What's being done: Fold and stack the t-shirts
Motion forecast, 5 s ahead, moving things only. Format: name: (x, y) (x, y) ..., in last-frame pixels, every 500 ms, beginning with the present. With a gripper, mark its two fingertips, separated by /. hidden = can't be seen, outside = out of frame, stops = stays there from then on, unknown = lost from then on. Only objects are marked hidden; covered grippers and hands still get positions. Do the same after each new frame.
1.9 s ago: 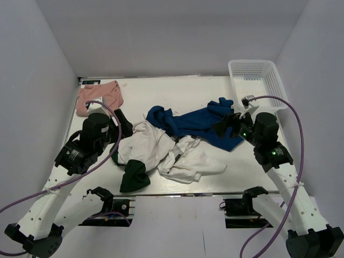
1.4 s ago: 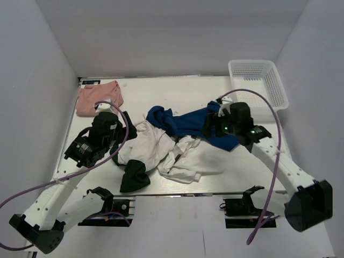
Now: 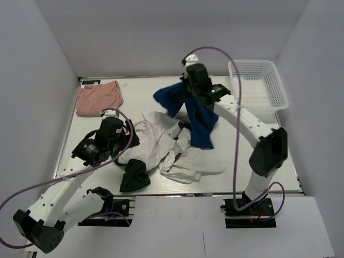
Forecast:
blue t-shirt: (191, 109) (219, 74) (269, 60) (255, 89) (255, 93) stops
white t-shirt with black print: (184, 151) (184, 151) (184, 151) (184, 151) (184, 151) (184, 151) (184, 151) (184, 141) (188, 106) (231, 59) (262, 68)
robot's left gripper: (120, 144)/(138, 138) (123, 143)/(141, 138) (127, 139)/(145, 135) (129, 136)/(147, 133) (128, 134)/(146, 131) (127, 139)/(145, 135) (129, 144)/(146, 140) (128, 144)/(146, 140) (126, 143)/(144, 139) (128, 144)/(146, 141) (133, 139)/(151, 136)
robot's right gripper: (186, 89)/(186, 89) (239, 44)/(239, 44) (281, 27)/(281, 27) (265, 80)/(265, 80) (255, 87)/(269, 92) (219, 71)/(238, 70) (180, 147)/(193, 143) (184, 140)/(185, 140) (197, 82)/(198, 82) (257, 13)/(259, 13) (280, 50)/(281, 51)

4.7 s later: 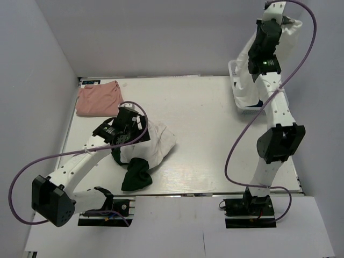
white t-shirt with black print: (262, 60) (262, 75) (262, 84) stops
white t-shirt with green sleeves: (142, 150) (142, 150) (142, 150) (142, 150) (143, 150) (144, 144) (160, 110) (183, 73) (182, 113) (174, 134) (173, 135)
robot's left gripper: (131, 141)/(148, 137) (133, 141)/(151, 138) (133, 140)/(150, 137) (125, 157)/(142, 151) (128, 182)/(144, 174) (141, 170)/(143, 169) (154, 98)/(154, 98) (164, 46)/(164, 46) (146, 130)/(146, 130) (124, 148)/(142, 144) (124, 170)/(141, 163)
robot's right gripper: (275, 26)/(276, 26) (268, 73)/(270, 73) (248, 82)/(255, 83) (227, 58)/(244, 57) (168, 143)/(179, 138) (166, 141)/(168, 141) (169, 90)/(169, 90) (229, 14)/(229, 14) (193, 121)/(193, 121) (181, 148)/(194, 142) (211, 145)/(228, 147)

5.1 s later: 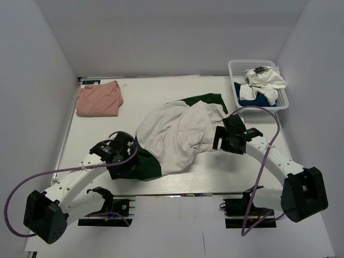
white t-shirt with green sleeves: (173, 135) (173, 135) (177, 132) (171, 114) (166, 113) (164, 122) (175, 136) (180, 142) stops
robot's left gripper: (123, 176)/(140, 168) (126, 180)/(139, 170) (135, 169)/(135, 169) (115, 98)/(115, 98) (70, 77)/(70, 77) (61, 56)/(61, 56) (140, 91)/(140, 91) (137, 94)/(151, 91) (147, 109)/(164, 107) (191, 176)/(205, 186) (190, 168)/(204, 179)
robot's right gripper: (215, 148)/(231, 151) (212, 147)/(226, 150) (217, 138)/(217, 138) (248, 83)/(248, 83) (294, 64)/(294, 64) (296, 65)/(296, 65) (230, 101)/(230, 101) (212, 98)/(227, 101) (220, 120)/(236, 124) (238, 135)/(253, 144) (231, 135)/(240, 141)

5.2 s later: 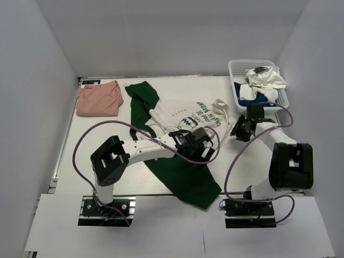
white t-shirt with green sleeves: (180, 142) (180, 142) (180, 142) (183, 142) (184, 139) (173, 132) (168, 128) (168, 128) (167, 128) (165, 126) (173, 119)
robot's left gripper: (188, 158)/(203, 167) (178, 126)/(194, 130) (181, 121)/(196, 124) (178, 120)/(193, 121) (176, 119)/(190, 119) (158, 110)/(172, 110) (151, 112)/(166, 112) (180, 156)/(194, 159) (183, 165)/(187, 166) (165, 165)/(165, 165) (144, 137)/(144, 137)
robot's right gripper: (231, 135)/(237, 138) (228, 123)/(235, 127) (229, 129)/(229, 129) (255, 138)/(255, 138) (267, 140)/(267, 140) (258, 128)/(273, 139) (220, 121)/(235, 125) (210, 128)/(225, 126) (217, 123)/(219, 122) (222, 104)/(222, 104) (238, 90)/(238, 90)

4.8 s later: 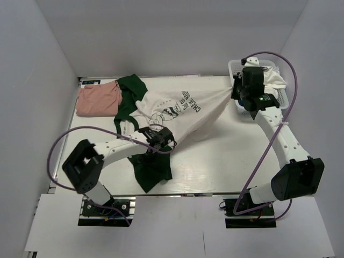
white t-shirt with green sleeves: (164, 124) (188, 110) (182, 108) (194, 140) (193, 165) (193, 166) (193, 166) (193, 166) (193, 156) (190, 120) (187, 84)
robot's left gripper: (144, 163)/(144, 163) (124, 115)/(124, 115) (95, 78)/(95, 78) (103, 63)/(103, 63) (151, 116)/(151, 116) (145, 121)/(145, 121) (147, 119)/(147, 119) (146, 119)/(146, 119) (144, 119)/(144, 119) (141, 112)/(141, 112) (123, 47)/(123, 47)
robot's right gripper: (235, 90)/(235, 90) (246, 80)/(246, 80) (279, 57)/(279, 57) (289, 62)/(289, 62) (226, 116)/(226, 116) (216, 112)/(220, 112) (227, 121)/(236, 122) (224, 123)/(232, 123) (227, 124)/(227, 124) (234, 101)/(234, 101) (255, 41)/(255, 41)

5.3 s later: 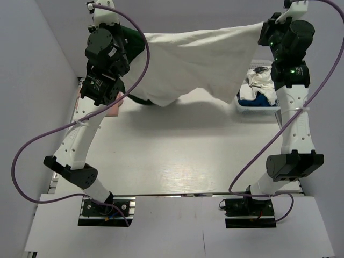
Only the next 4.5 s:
white t-shirt with green sleeves: (185, 63) (181, 79) (177, 99) (174, 124) (173, 136) (173, 136) (173, 136) (172, 134) (175, 111) (177, 85)
robot's left gripper: (106, 21)/(106, 21) (101, 31)/(101, 31) (125, 70)/(125, 70) (139, 117)/(139, 117) (138, 118)/(138, 118) (138, 120)/(138, 120) (137, 118)/(137, 118) (135, 110)/(135, 110) (117, 66)/(117, 66) (78, 26)/(78, 26)
robot's right gripper: (263, 23)/(263, 23) (257, 41)/(257, 41) (237, 82)/(237, 82) (217, 118)/(231, 120) (217, 141)/(232, 144) (215, 138)/(225, 140) (219, 136)/(219, 136) (221, 123)/(221, 123) (240, 75)/(240, 75) (266, 39)/(266, 39)

